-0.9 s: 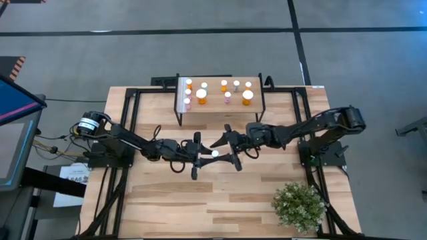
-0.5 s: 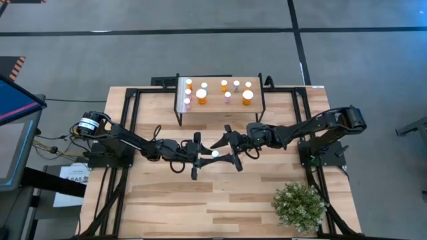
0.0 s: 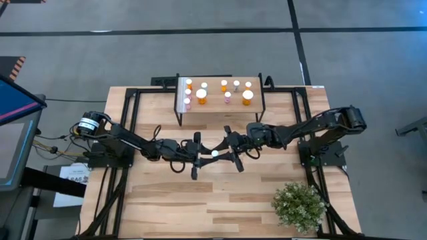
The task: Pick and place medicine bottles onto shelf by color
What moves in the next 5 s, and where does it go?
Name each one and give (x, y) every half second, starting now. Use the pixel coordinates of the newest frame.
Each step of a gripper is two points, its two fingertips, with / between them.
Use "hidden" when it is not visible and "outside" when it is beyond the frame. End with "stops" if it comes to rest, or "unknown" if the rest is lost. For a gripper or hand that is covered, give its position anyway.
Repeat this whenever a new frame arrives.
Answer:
green medicine bottle with white cap: (215, 155) (215, 155) (216, 135) (218, 114) (217, 101) stops
robot's left gripper: (218, 154)/(218, 159) (218, 153)/(218, 160) (215, 147)/(217, 157) (210, 144)/(212, 156) stops
robot's right gripper: (213, 158)/(212, 152) (213, 158)/(212, 152) (213, 147)/(212, 141) (215, 113)/(216, 107) (214, 103)/(215, 97) (208, 102)/(209, 97) (208, 101)/(210, 96) (210, 103)/(212, 98) (210, 104)/(212, 98) (210, 105)/(212, 97) (212, 101)/(215, 93)

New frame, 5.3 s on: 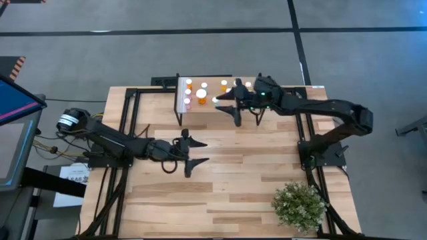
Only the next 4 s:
robot's left gripper: (208, 145)/(210, 158) (184, 134)/(184, 144) (163, 133)/(162, 139) (164, 141)/(164, 144) (165, 149)/(165, 149) (166, 145)/(166, 145) stops
robot's right gripper: (215, 107)/(216, 98) (244, 119)/(243, 112) (264, 128)/(264, 122) (266, 136)/(266, 131) (266, 136)/(266, 136) stops

